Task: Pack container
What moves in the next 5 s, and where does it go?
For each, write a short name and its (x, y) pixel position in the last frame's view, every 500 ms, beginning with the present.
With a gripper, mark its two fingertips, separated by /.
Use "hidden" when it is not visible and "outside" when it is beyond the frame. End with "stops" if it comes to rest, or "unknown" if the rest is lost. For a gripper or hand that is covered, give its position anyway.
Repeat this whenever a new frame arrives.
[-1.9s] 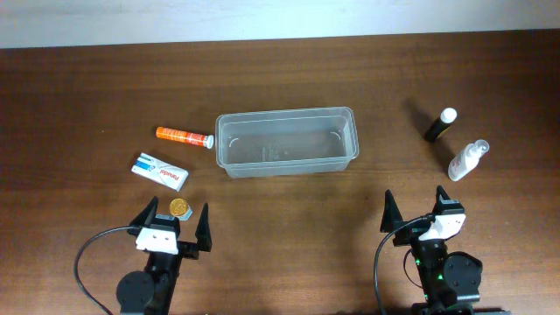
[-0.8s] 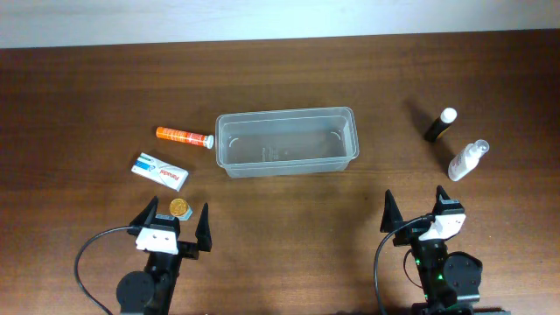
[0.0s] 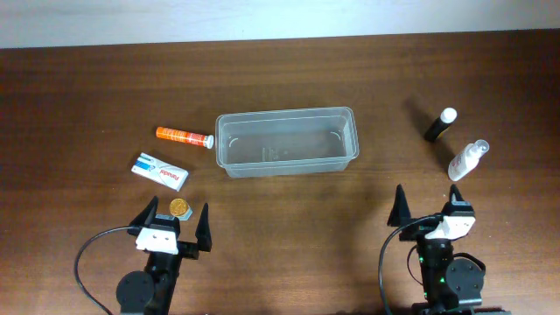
white spray bottle: (467, 160) (467, 160) (467, 160) (467, 160) (467, 160) (467, 160) (467, 160) (467, 160) (467, 160) (468, 160) (478, 155)
robot's right gripper: (401, 186)/(447, 187) (424, 157)/(475, 164) (427, 97)/(475, 107) (437, 110)/(479, 129) (490, 135)/(526, 170) (478, 137)/(516, 165) (461, 139)/(499, 163) (454, 146)/(481, 160) (456, 157)/(469, 164) (461, 159)/(470, 163) (465, 160)/(474, 164)

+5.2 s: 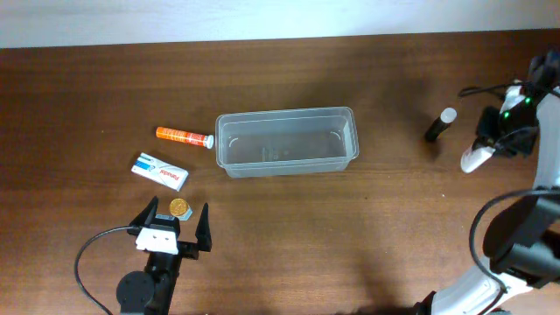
white spray bottle: (482, 153) hidden hidden hidden hidden (331, 129) (331, 129) (332, 130) (334, 129) stops
robot's right gripper: (474, 146)/(484, 151) (405, 92)/(416, 93) (342, 101)/(353, 102) (338, 111)/(348, 112) (328, 123)/(337, 123) (325, 127)/(334, 127) (323, 127)/(334, 127) (320, 127)/(337, 128) (325, 125)/(347, 124) (321, 113)/(344, 112) (343, 80)/(378, 82)

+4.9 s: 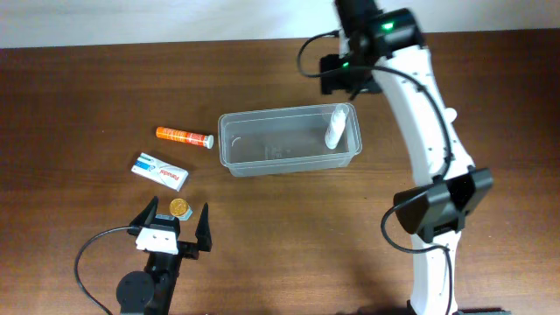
dark bottle with white cap: (440, 125) (440, 125) (440, 125) (440, 125) (440, 125) (439, 128) (439, 128) (437, 109) (395, 120) (354, 132) (323, 141)
robot's right gripper: (328, 86)/(360, 86) (433, 88)/(469, 103) (437, 115)/(472, 133) (436, 109)/(468, 129) (434, 119)/(456, 136) (440, 122)/(448, 128) (436, 127)/(443, 132) (431, 85)/(440, 89) (339, 79)/(349, 79) (306, 126)/(316, 124) (317, 141)/(327, 140)

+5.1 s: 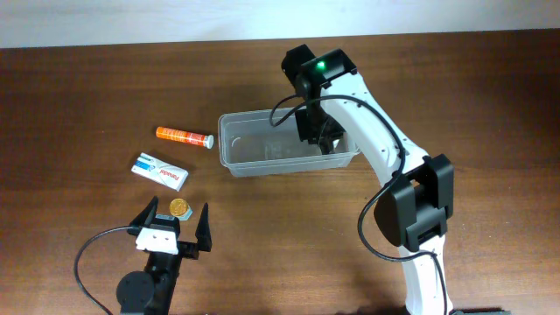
dark bottle with white cap: (326, 141) (332, 142) (333, 143) (333, 144) (335, 145) (337, 145) (341, 145) stops
robot's left gripper: (158, 198)/(204, 204) (158, 198)/(204, 204) (158, 198)/(204, 204) (158, 198)/(204, 204) (158, 198)/(204, 204) (158, 198)/(204, 204) (158, 198)/(204, 204) (158, 198)/(204, 204) (158, 198)/(204, 204) (155, 198)/(202, 203) (132, 178)/(184, 180)
robot's right gripper: (320, 141)/(329, 139) (329, 138)/(339, 137) (327, 145)/(337, 144) (326, 144)/(335, 144) (324, 147)/(338, 147) (332, 147)/(351, 146) (334, 117)/(355, 117) (375, 80)/(421, 89) (444, 77)/(488, 96) (455, 78)/(499, 99) (455, 78)/(499, 99)

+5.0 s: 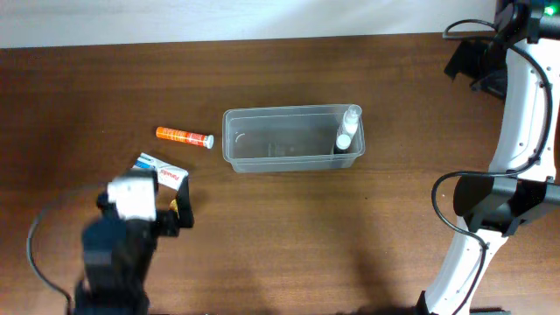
robot's left gripper: (133, 175)/(185, 177) (163, 181)/(206, 181) (155, 188)/(197, 181) (157, 193)/(197, 185) (161, 203)/(200, 192) (157, 178)/(194, 164) (149, 182)/(178, 156) (151, 183)/(180, 157) (138, 190)/(169, 172) (136, 178)/(159, 166) (137, 176)/(157, 166)

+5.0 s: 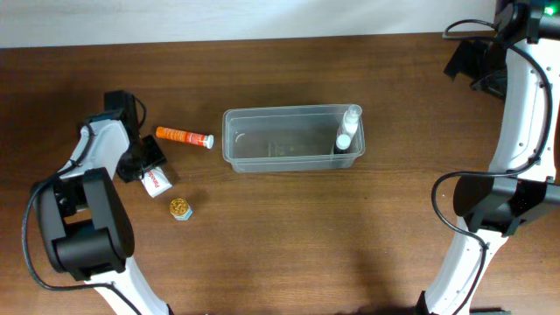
white Panadol box: (150, 172) (150, 172) (150, 172) (152, 171) (152, 170) (160, 138) (223, 102) (265, 117) (287, 128) (295, 131) (297, 136)
robot's left gripper: (137, 176)/(157, 166) (132, 163)/(153, 153) (133, 179)/(160, 166) (137, 180)/(163, 167) (144, 174)/(160, 167) (144, 132)/(161, 127) (216, 99)/(234, 101) (261, 112)/(275, 122) (282, 117)/(290, 132) (296, 114)/(300, 130) (305, 123)/(308, 142)

